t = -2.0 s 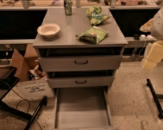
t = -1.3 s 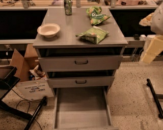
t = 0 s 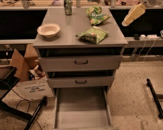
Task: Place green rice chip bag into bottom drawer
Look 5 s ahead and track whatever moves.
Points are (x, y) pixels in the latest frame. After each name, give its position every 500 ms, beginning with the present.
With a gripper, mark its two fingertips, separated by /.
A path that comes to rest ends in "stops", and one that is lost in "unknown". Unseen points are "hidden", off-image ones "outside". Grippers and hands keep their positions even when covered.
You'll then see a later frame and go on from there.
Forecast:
robot gripper: (124, 25)/(125, 20) (115, 23)/(117, 19) (107, 22)/(108, 18) (101, 18)/(103, 15) (98, 18)/(100, 14) (95, 17)/(97, 13) (91, 17)/(94, 12) (86, 18)/(96, 10) (85, 18)/(97, 10) (88, 17)/(97, 11) (90, 17)/(98, 12)

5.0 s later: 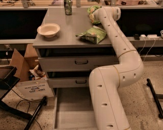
green rice chip bag: (98, 15) (98, 14) (98, 14) (96, 11) (99, 5) (104, 1) (107, 3) (111, 7) (116, 17) (122, 26) (121, 37)
robot gripper: (90, 17)/(98, 12) (93, 16)/(96, 14) (93, 16)/(96, 14) (92, 13)/(94, 11) outside outside (108, 2)/(110, 0) (110, 6)/(112, 4) (115, 14)/(117, 13) (120, 23)/(121, 21) (121, 35)/(122, 33)

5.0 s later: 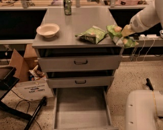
green rice chip bag: (121, 37) (120, 46) (117, 53) (113, 72) (108, 90) (103, 103) (100, 106) (96, 106) (95, 107) (94, 108) (92, 115)
robot gripper: (121, 35)/(122, 33) (122, 44)/(122, 42) (119, 52)/(119, 50) (114, 70)/(114, 68) (109, 88)/(109, 86) (104, 101)/(104, 99) (100, 104)/(100, 103) (96, 104)/(96, 102) (95, 104)/(95, 102) (94, 105)/(94, 102) (90, 107)/(92, 102)

